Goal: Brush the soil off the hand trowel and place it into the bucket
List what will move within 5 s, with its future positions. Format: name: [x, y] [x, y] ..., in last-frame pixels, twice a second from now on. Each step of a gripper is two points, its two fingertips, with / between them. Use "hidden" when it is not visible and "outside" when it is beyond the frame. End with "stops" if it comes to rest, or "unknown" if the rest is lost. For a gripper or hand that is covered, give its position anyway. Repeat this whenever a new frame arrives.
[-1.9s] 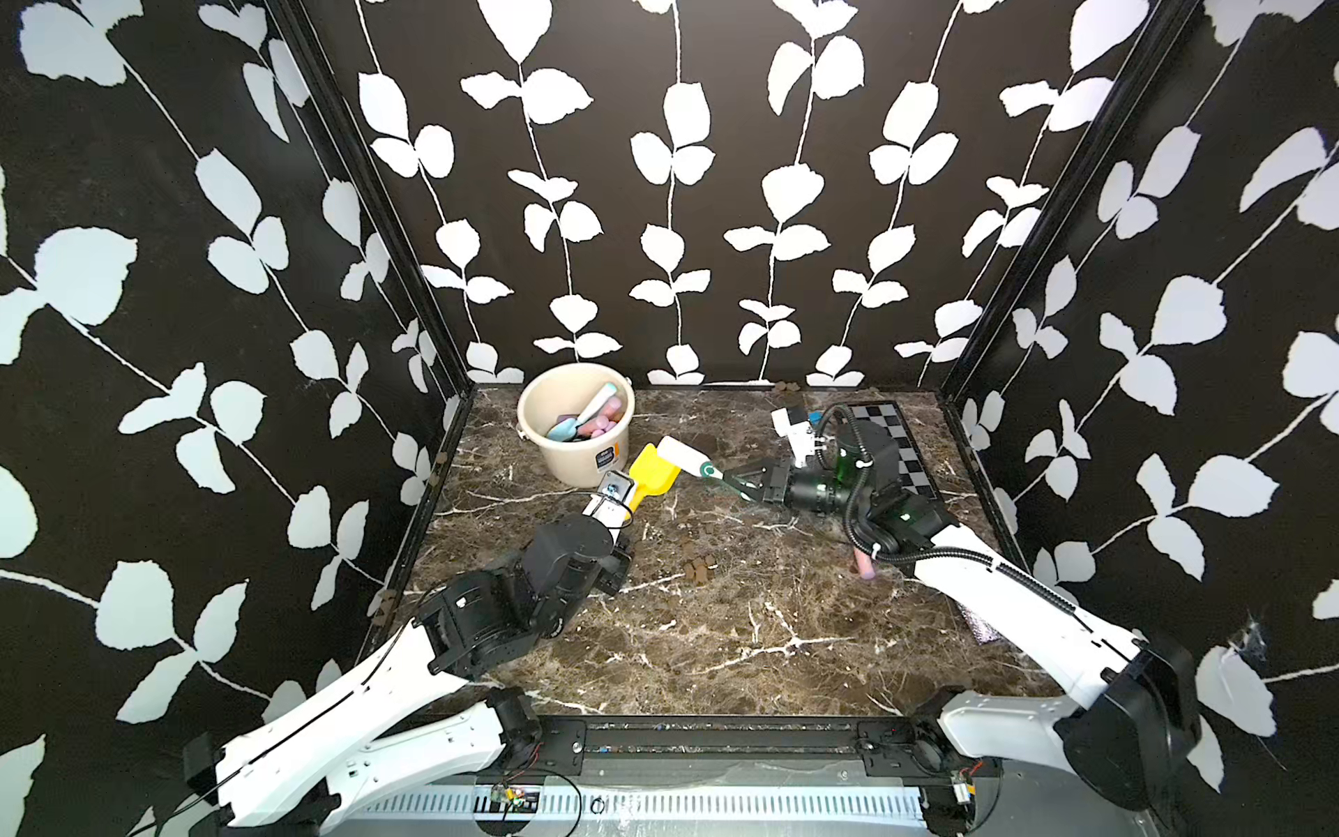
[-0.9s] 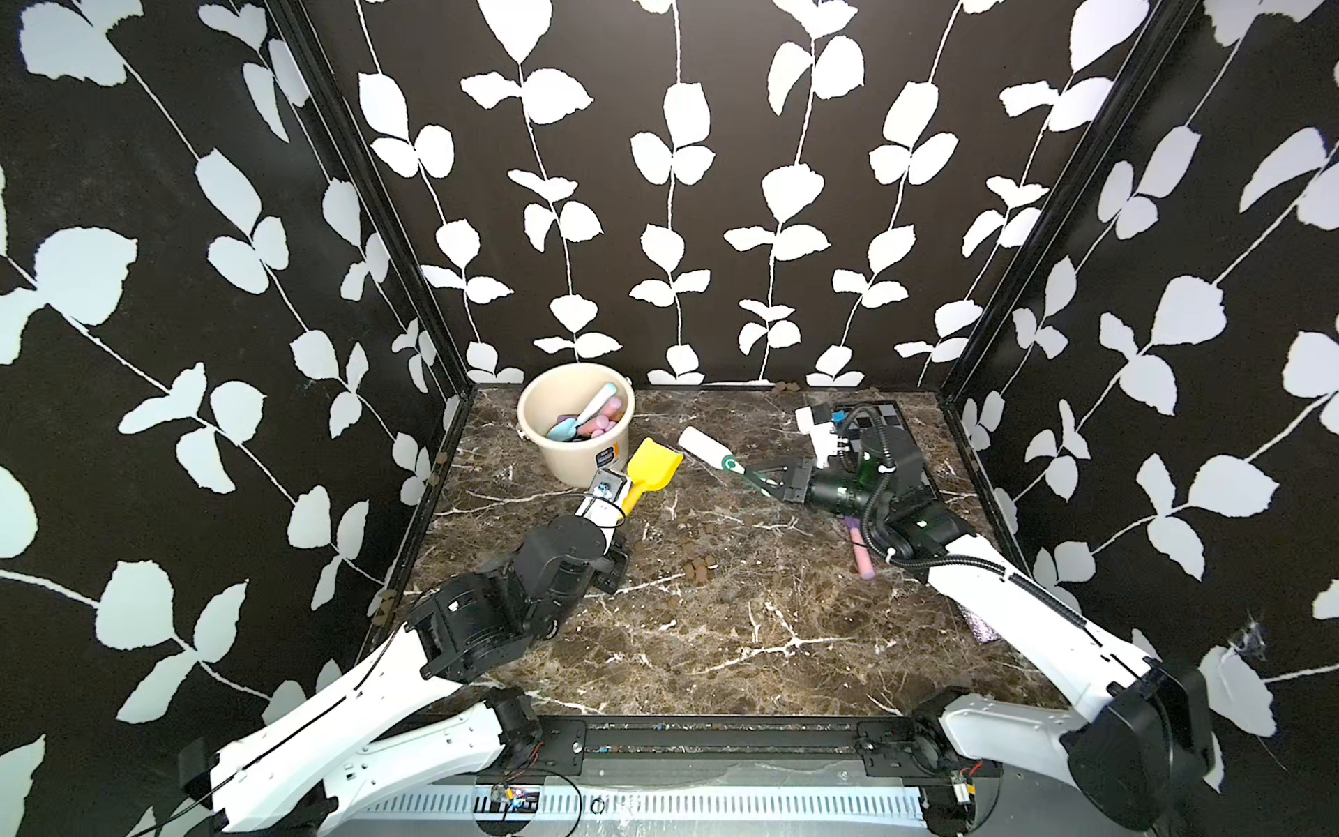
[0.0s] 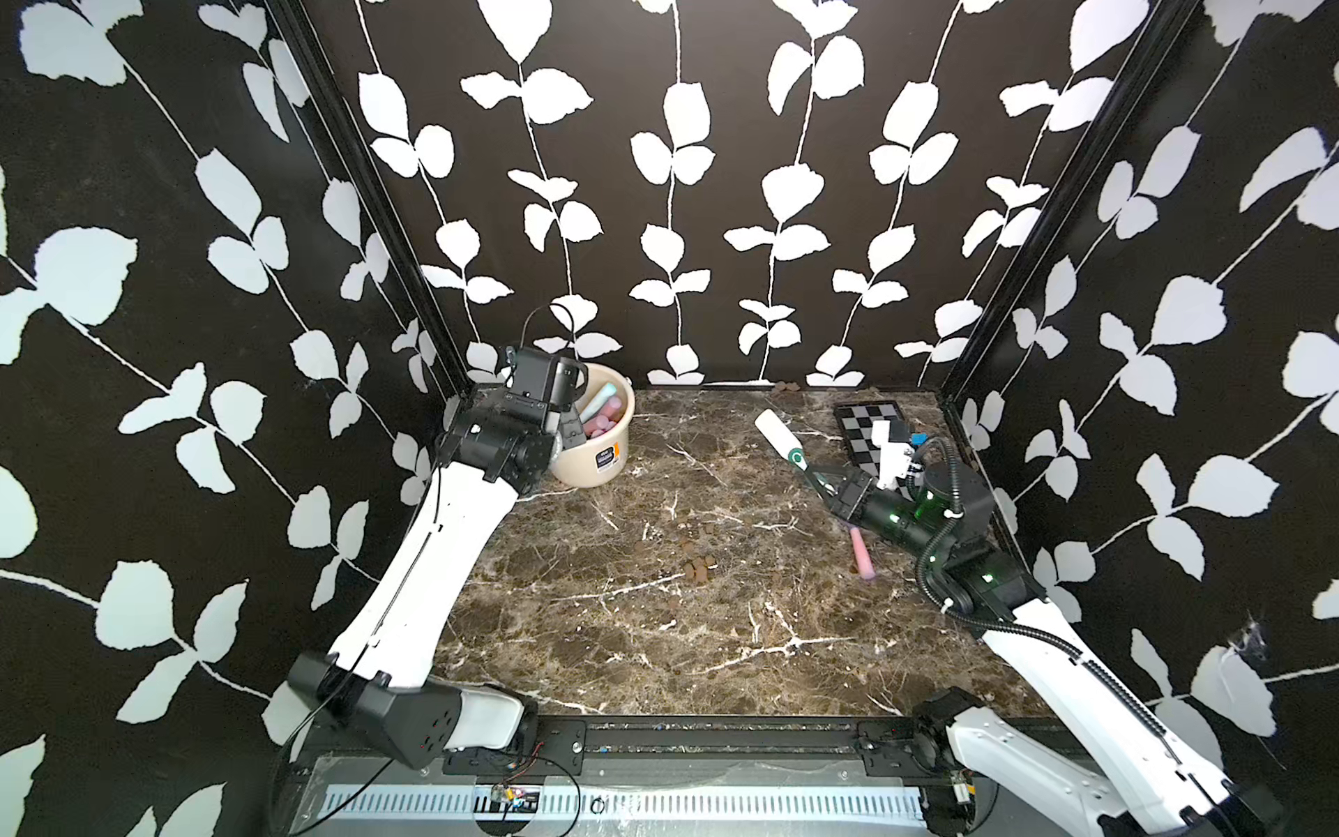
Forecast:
purple trowel with pink handle: [854, 531] [854, 531] [854, 531] [854, 531] [854, 531] [854, 531] [854, 531] [854, 531] [855, 530] [857, 526] [822, 527]
white brush with green handle: [795, 454] [801, 462] [805, 465] [802, 467] [814, 471] [907, 475] [997, 486] [1020, 492] [1017, 492] [1012, 492] [953, 494]
robot's left gripper: [539, 425]/[553, 421] [555, 435]/[564, 427] [586, 425]/[593, 415] [587, 432]/[599, 414] [627, 395]/[655, 372] [789, 469]/[830, 470] [838, 546]/[876, 555] [843, 551]/[883, 563] [844, 558]/[867, 565] [842, 560]/[853, 564] [818, 563]/[829, 567]
robot's right gripper: [807, 471]/[809, 472] [815, 481]/[817, 482] [819, 483]/[822, 484] [816, 485]/[818, 486] [822, 487]/[824, 487] [895, 492]/[898, 494] [1016, 505]/[1020, 507] [1016, 515]/[1020, 517] [1011, 515]/[1015, 517] [1006, 514]/[1010, 516] [992, 509]/[996, 511]

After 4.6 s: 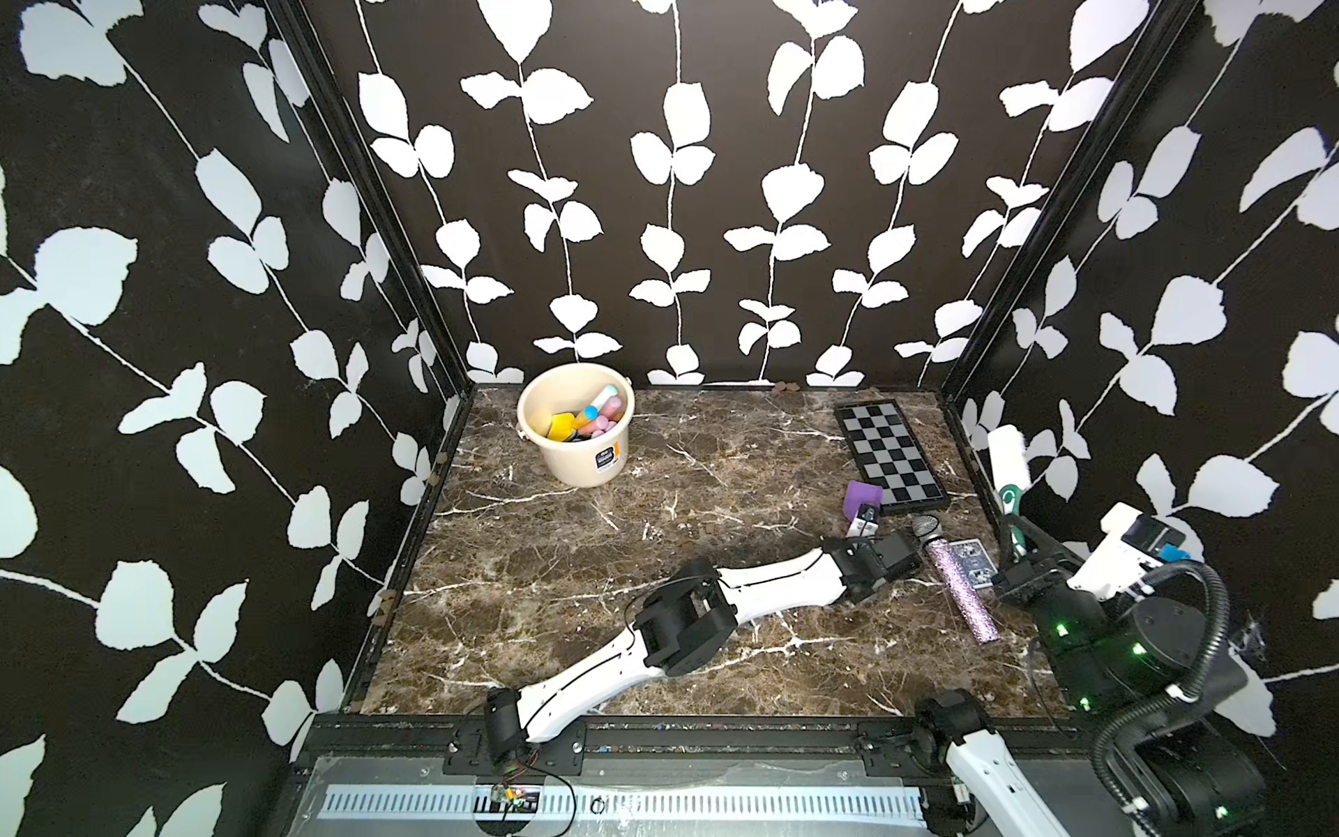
purple trowel with pink handle: [858, 525] [809, 527] [761, 529] [709, 549] [657, 573] [656, 582] [655, 590] [659, 570] [659, 544] [656, 543] [661, 507]
white brush with green handle: [1011, 492] [932, 495] [853, 497] [781, 530] [711, 569] [709, 569] [707, 569] [697, 569] [690, 550] [725, 526] [750, 498]
robot's left gripper: [841, 560]/[853, 563] [804, 561]/[815, 565] [731, 568]/[743, 574] [659, 606]/[671, 612] [629, 630]/[641, 634] [628, 636]/[641, 641] [626, 639]/[639, 644] [625, 634]/[637, 639] [625, 598]/[638, 603] [622, 591]/[635, 596] [621, 554]/[635, 557]
robot's right gripper: [1005, 514]/[1009, 516] [978, 506]/[982, 508] [866, 511]/[869, 512] [774, 538]/[776, 538] [736, 576]/[738, 576] [738, 579]/[740, 578] [729, 575]/[731, 574] [735, 565]/[738, 566] [703, 553]/[705, 553] [751, 528]/[753, 528] [767, 525]/[769, 520]

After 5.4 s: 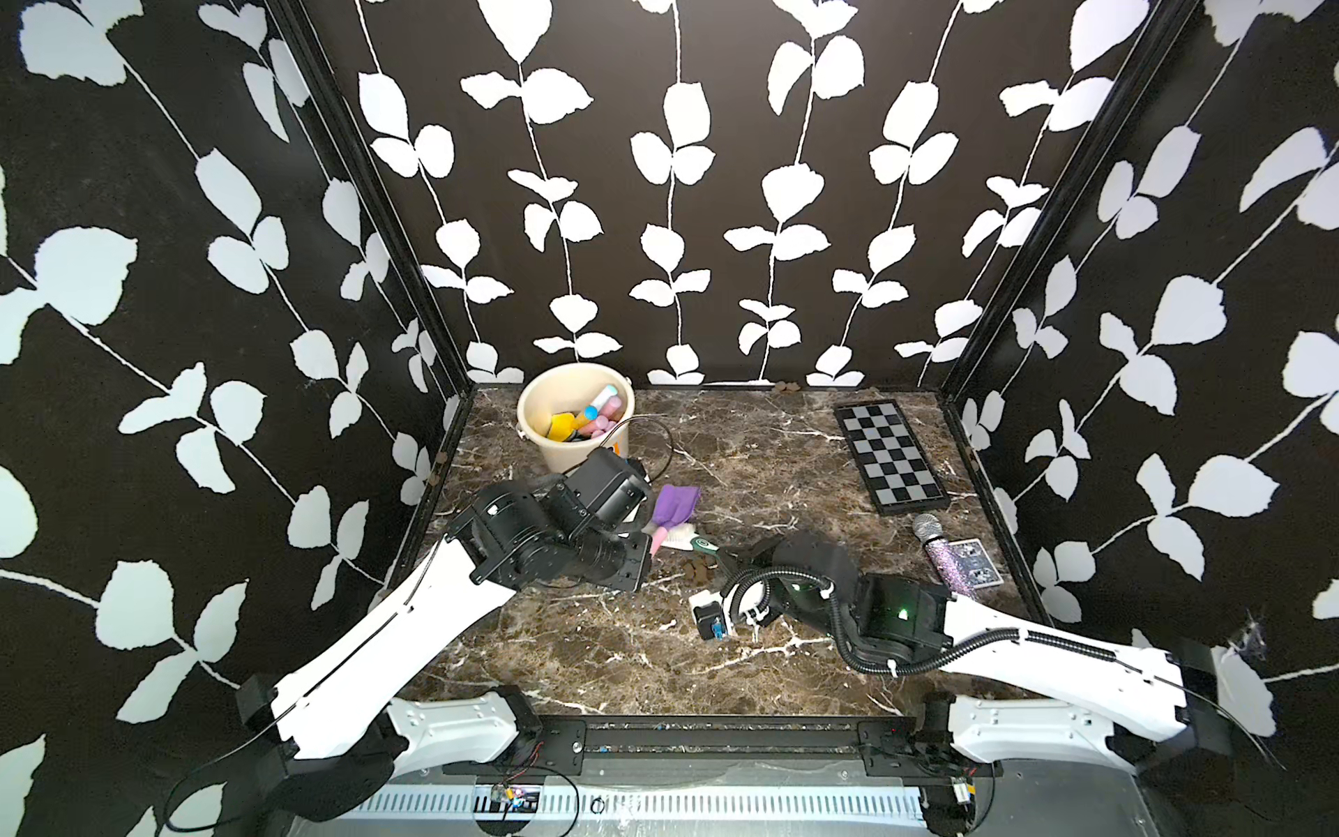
purple trowel with pink handle: [669, 517] [659, 516] [650, 519] [649, 514] [654, 496] [657, 485] [615, 448] hidden hidden hidden [565, 423]
white brush with green handle: [703, 546] [713, 528] [711, 526] [723, 491] [706, 491] [699, 494] [772, 460] [781, 471] [783, 471] [790, 475] [798, 483]
robot's left gripper: [634, 564]/[648, 567] [623, 568]/[638, 571] [620, 565]/[634, 568] [608, 566]/[622, 571] [617, 536]/[630, 542] [617, 532]/[630, 538] [589, 496]/[604, 498] [564, 440]/[573, 430] [574, 415]/[578, 402] [573, 413]/[579, 403] [556, 402]/[577, 371]
robot's right gripper: [721, 558]/[720, 553] [742, 518]/[742, 514] [714, 549]/[713, 545] [754, 512]/[756, 508] [707, 510]/[710, 508] [717, 503]/[720, 503] [781, 475]/[784, 476] [786, 483]/[789, 484] [791, 485]/[794, 486] [801, 486]/[804, 487] [807, 490]/[810, 491]

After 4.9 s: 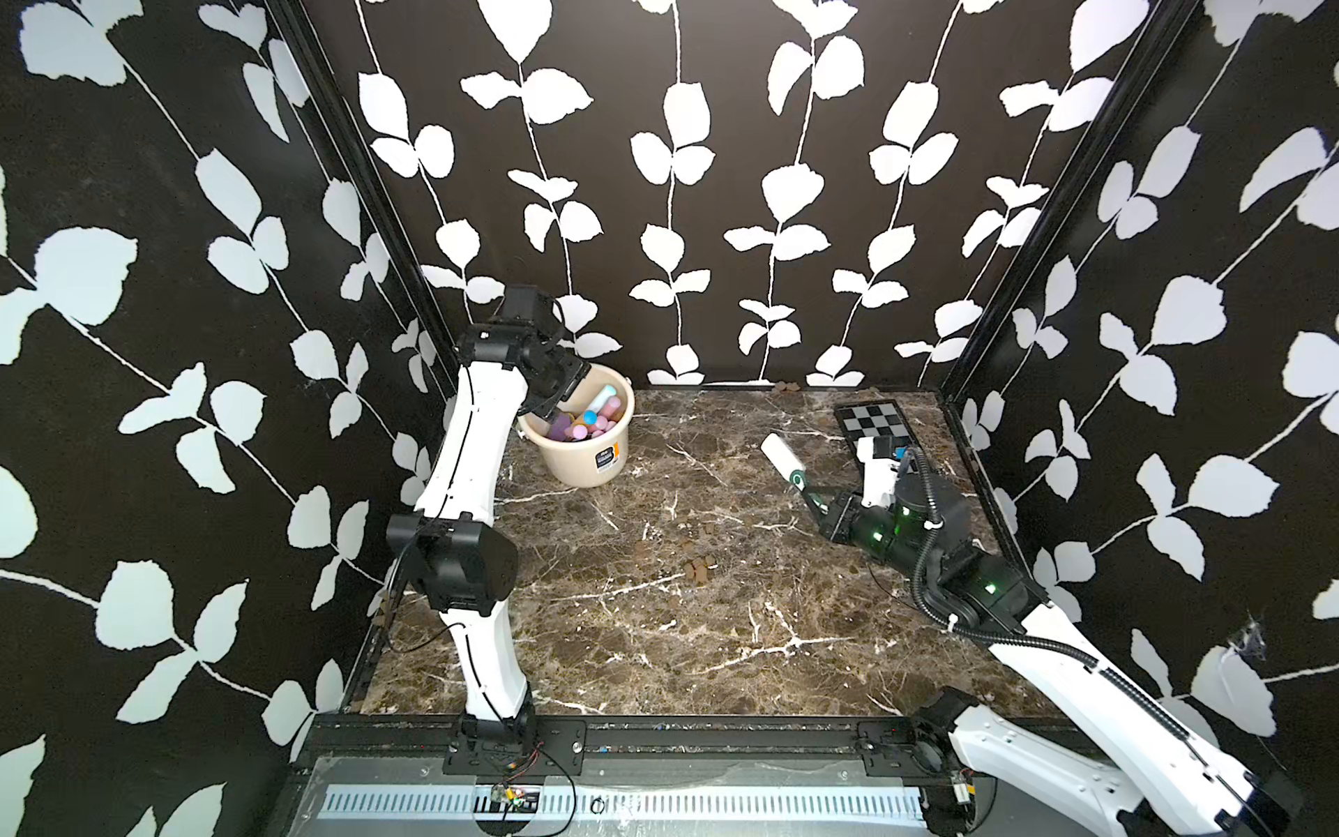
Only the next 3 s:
white brush with green handle: [795, 477] [812, 504] [816, 525] [797, 542] stops
robot's left gripper: [559, 409]/[579, 378] [603, 415]/[648, 400] [609, 471]/[663, 483] [525, 487]/[581, 486] [523, 497]/[574, 502] stops
robot's right gripper: [806, 490]/[809, 491] [814, 509]/[817, 510] [815, 523]/[827, 528] [885, 480]/[922, 495] [890, 518]/[932, 527] [868, 498]/[917, 503] [866, 500]/[915, 504]

